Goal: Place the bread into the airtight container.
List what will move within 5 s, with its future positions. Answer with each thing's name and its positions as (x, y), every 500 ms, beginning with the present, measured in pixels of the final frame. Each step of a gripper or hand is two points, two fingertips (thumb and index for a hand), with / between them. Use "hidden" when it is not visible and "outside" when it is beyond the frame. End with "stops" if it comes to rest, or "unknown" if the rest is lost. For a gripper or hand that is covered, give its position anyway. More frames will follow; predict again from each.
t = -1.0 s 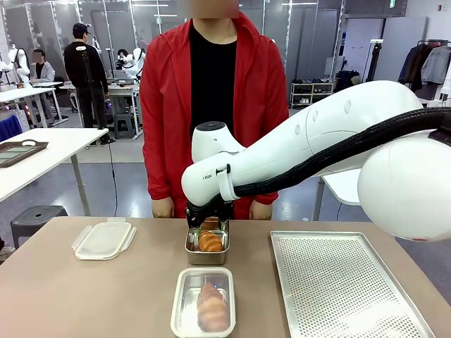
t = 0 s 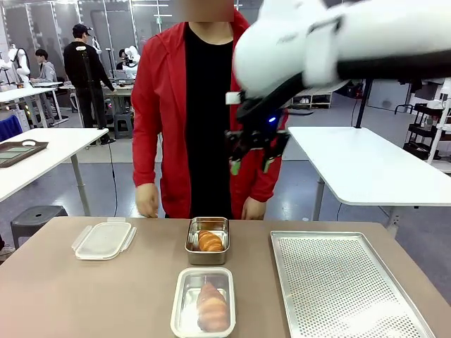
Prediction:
translucent plastic lid with latches: (104, 239) (138, 226) (171, 213) (199, 207) (207, 229) (209, 234) stops
human hand on the left: (156, 210)/(154, 217) (164, 207)/(160, 217) (171, 204)/(166, 217) (178, 205)/(172, 221) (187, 224)/(178, 239) (190, 229)/(182, 239) (196, 234)/(191, 245) (202, 239)/(201, 253) (202, 234)/(202, 247) (189, 214)/(189, 221) (170, 212)/(167, 217)
human hand on the right: (244, 217)/(249, 221) (235, 208)/(240, 214) (226, 199)/(231, 207) (220, 198)/(226, 206) (228, 225)/(237, 234) (227, 229)/(236, 243) (219, 224)/(224, 237) (210, 220)/(211, 229) (218, 212)/(219, 219) (251, 200)/(256, 207) (259, 204)/(263, 211)
robot's right gripper: (259, 172)/(233, 174) (339, 147)/(309, 150) (425, 111)/(388, 113) (434, 117)/(398, 119) (436, 113)/(399, 115) stops

